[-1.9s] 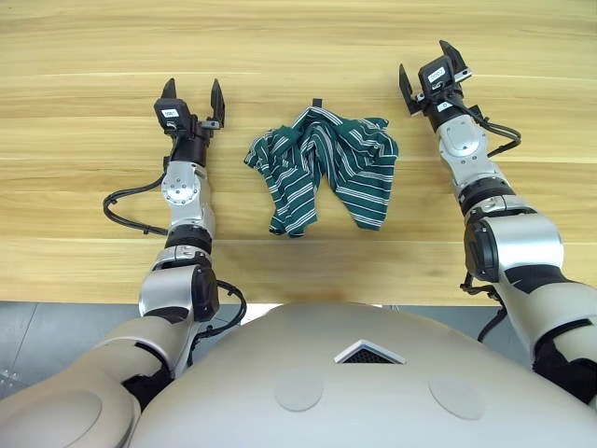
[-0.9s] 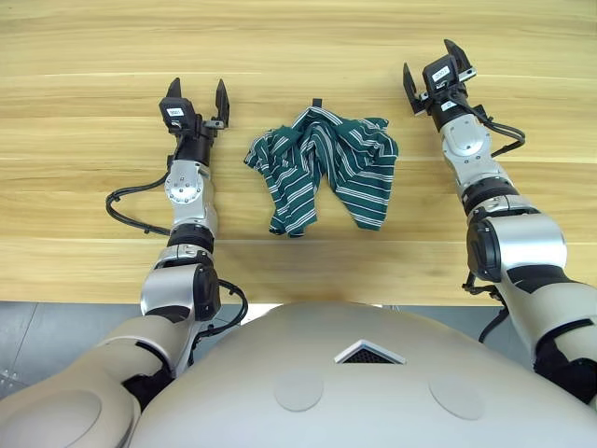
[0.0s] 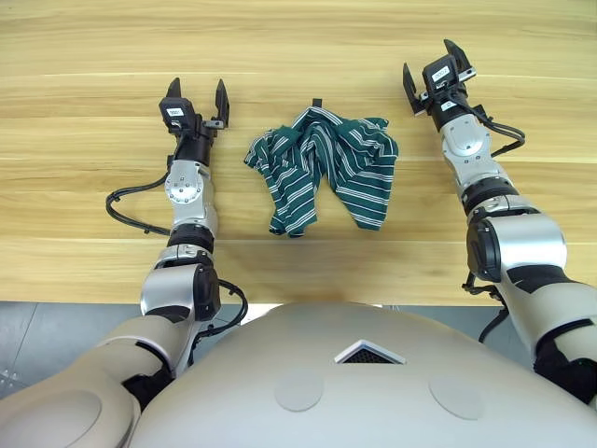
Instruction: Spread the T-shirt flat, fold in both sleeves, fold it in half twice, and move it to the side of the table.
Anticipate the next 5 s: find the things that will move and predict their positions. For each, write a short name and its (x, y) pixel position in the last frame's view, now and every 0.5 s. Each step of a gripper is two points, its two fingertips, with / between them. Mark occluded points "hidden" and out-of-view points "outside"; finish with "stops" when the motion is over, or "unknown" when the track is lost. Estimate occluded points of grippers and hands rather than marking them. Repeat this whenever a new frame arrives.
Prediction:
green striped T-shirt: (324, 167) (324, 167) (324, 167) (324, 167) (324, 167) (324, 166) (325, 165) (324, 164) (308, 101) (290, 47) (286, 37)
left gripper: (178, 77)/(221, 78) (196, 104)/(242, 104) (214, 131)/(262, 129) (222, 147)/(267, 143) (251, 152)/(278, 146) (255, 151)/(273, 147) (258, 150)/(269, 148) (255, 154)/(260, 156) (160, 44)/(168, 46) outside outside
right gripper: (405, 63)/(445, 39) (404, 118)/(437, 91) (404, 174)/(429, 144) (379, 171)/(404, 149) (376, 155)/(390, 144) (375, 151)/(385, 143) (375, 147)/(381, 143) (373, 145)/(379, 140) (442, 52)/(448, 45) outside outside

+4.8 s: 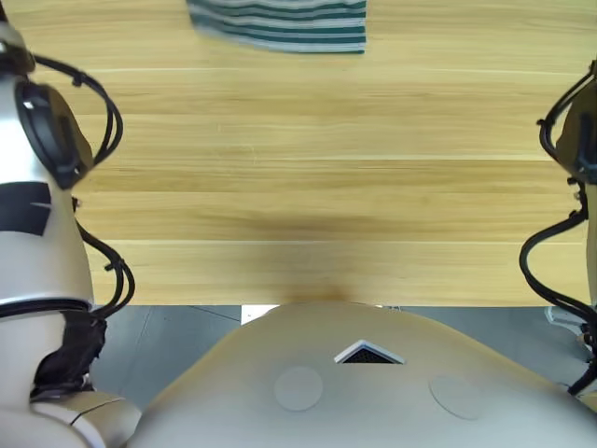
green striped T-shirt: (280, 14) (294, 72) (308, 130) (323, 189) (316, 177) (308, 166) (301, 154) (313, 166) (315, 166) (313, 165) (326, 157)
left gripper: outside outside outside (239, 269)/(243, 284) (216, 245)/(227, 254) (194, 222)/(210, 225) (172, 198)/(193, 195) (185, 199)/(201, 197) (201, 204)/(206, 203) (191, 163)/(198, 162) (296, 174)/(301, 179)
right gripper: outside outside outside (433, 249)/(431, 231) (390, 211)/(391, 190) (348, 173)/(352, 150) (305, 135)/(312, 110) (312, 151)/(313, 126) (315, 150)/(315, 125) (314, 149)/(314, 125) (320, 144)/(314, 118)

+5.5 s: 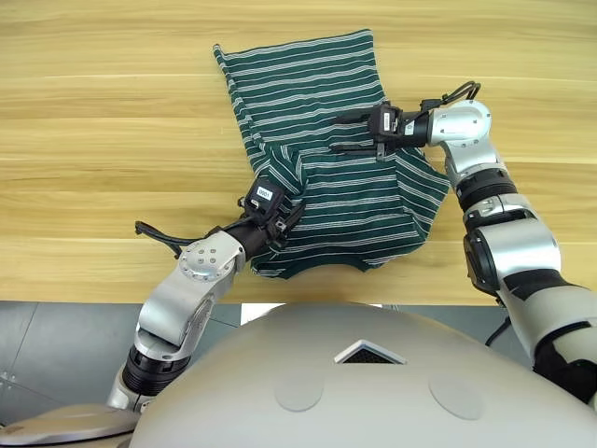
green striped T-shirt: (327, 157) (326, 158) (322, 156) (319, 155) (320, 154) (323, 153) (323, 153) (313, 156) (294, 141) (296, 129) (305, 129)
left gripper: (282, 188)/(305, 203) (278, 119)/(318, 159) (263, 105)/(292, 136) (265, 106)/(293, 137) (268, 108)/(296, 139) (282, 107)/(309, 138) (293, 104)/(320, 136) (277, 108)/(304, 140) (245, 93)/(275, 126) (211, 122)/(238, 162) (175, 175)/(197, 224)
right gripper: (329, 147)/(329, 121) (430, 185)/(445, 165) (433, 187)/(448, 177) (410, 186)/(427, 176) (413, 174)/(424, 167) (406, 181)/(413, 173) (390, 197)/(394, 187) (372, 212)/(377, 184) (394, 182)/(404, 135) (408, 174)/(411, 124) (398, 194)/(392, 141)

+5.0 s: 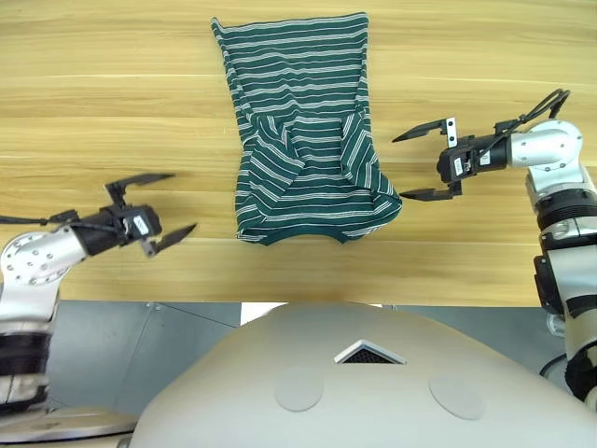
green striped T-shirt: (305, 129) (303, 129) (303, 129) (307, 134) (323, 150) (324, 120) (315, 104) (314, 102) (311, 99) (309, 97) (301, 98)
left gripper: (175, 175)/(197, 224) (217, 180)/(222, 225) (246, 184)/(247, 208) (256, 200)/(255, 206) (242, 195)/(242, 209) (243, 112)/(244, 123) (245, 84)/(247, 94) (247, 66)/(253, 72) (218, 52)/(244, 47) (165, 35)/(214, 30) (138, 27)/(197, 30)
right gripper: (398, 194)/(392, 141) (375, 201)/(359, 160) (371, 196)/(358, 177) (374, 194)/(369, 187) (416, 184)/(413, 174) (419, 101)/(418, 91) (390, 72)/(396, 57) (364, 101)/(368, 53) (341, 83)/(344, 36) (338, 42)/(360, 6) (278, 105)/(304, 74)

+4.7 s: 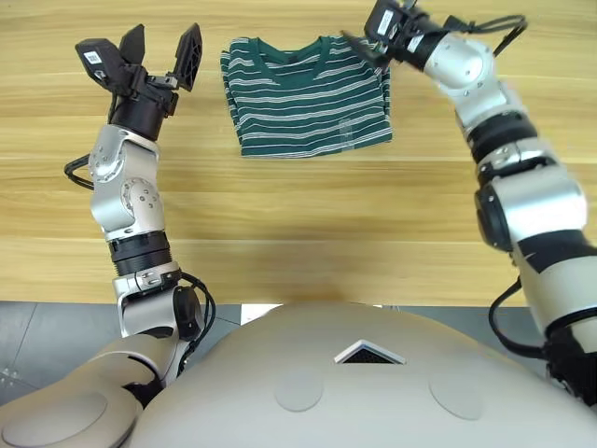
green striped T-shirt: (309, 97) (299, 105) (299, 143) (300, 158) (300, 159) (300, 158) (299, 157) (323, 179) (331, 165) (328, 155) (326, 151)
left gripper: (142, 24)/(197, 23) (144, 26)/(205, 37) (178, 17)/(243, 64) (192, 109)/(224, 167) (220, 181)/(224, 225) (242, 195)/(242, 220) (250, 206)/(247, 216) (257, 212)/(255, 223) (270, 147)/(269, 157) (268, 118)/(271, 136) (254, 101)/(267, 119)
right gripper: (341, 33)/(375, 2) (269, 138)/(288, 105) (326, 186)/(330, 139) (360, 213)/(356, 169) (357, 219)/(354, 192) (350, 215)/(346, 201) (348, 209)/(343, 202) (387, 214)/(386, 205) (397, 165)/(398, 155) (394, 142)/(394, 125) (381, 128)/(389, 88)

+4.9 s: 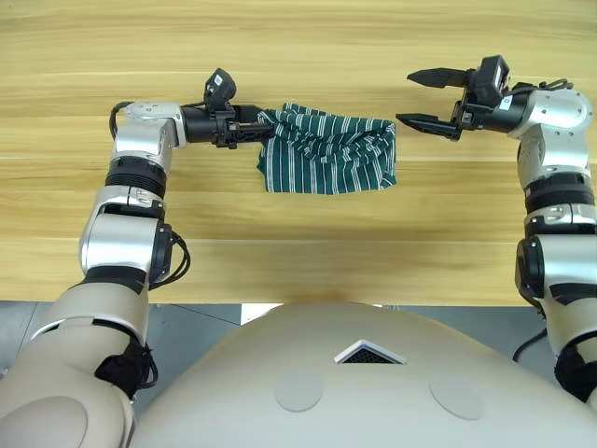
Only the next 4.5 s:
green striped T-shirt: (326, 151) (326, 151) (326, 149) (324, 143) (323, 139) (323, 139) (323, 138) (321, 131) (428, 113) (506, 104)
left gripper: (264, 110)/(274, 131) (212, 63)/(236, 72) (254, 91)/(286, 130) (268, 103)/(309, 151) (279, 111)/(322, 159) (283, 118)/(326, 166) (249, 108)/(302, 150) (162, 75)/(235, 101) (155, 86)/(227, 107) (132, 74)/(199, 83)
right gripper: (396, 116)/(407, 77) (324, 179)/(320, 135) (337, 101)/(342, 57) (328, 115)/(335, 72) (316, 145)/(316, 106) (324, 114)/(327, 76) (332, 90)/(340, 48) (311, 140)/(315, 100) (413, 113)/(435, 99) (465, 48)/(505, 40)

